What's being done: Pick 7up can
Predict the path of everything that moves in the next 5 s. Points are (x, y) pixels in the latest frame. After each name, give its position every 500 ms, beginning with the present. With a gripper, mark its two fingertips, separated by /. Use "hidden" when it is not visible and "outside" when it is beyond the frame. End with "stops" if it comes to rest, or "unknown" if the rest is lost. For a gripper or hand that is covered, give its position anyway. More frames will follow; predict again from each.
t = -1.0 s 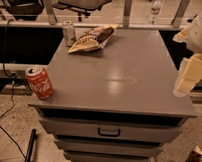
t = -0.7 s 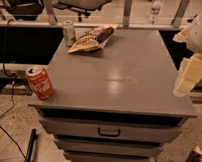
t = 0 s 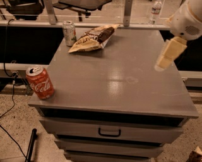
robot gripper: (158, 68)/(165, 23) (140, 55)/(150, 16) (121, 42)/(134, 10) (108, 33)/(122, 6) (106, 35)/(119, 8) (91, 36)/(103, 8) (80, 37)/(93, 10) (71, 37)/(87, 13) (62, 37)/(80, 16) (62, 38)/(79, 18) (62, 38)/(78, 21)

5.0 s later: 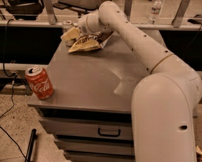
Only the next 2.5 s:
silver 7up can: (69, 34) (67, 34) (62, 34) (64, 31) (71, 27) (77, 23)
robot gripper: (62, 38)/(78, 21) (62, 34)/(71, 24) (59, 34)/(66, 25) (60, 31)/(68, 23) (68, 27)/(75, 18) (75, 23)/(82, 15)

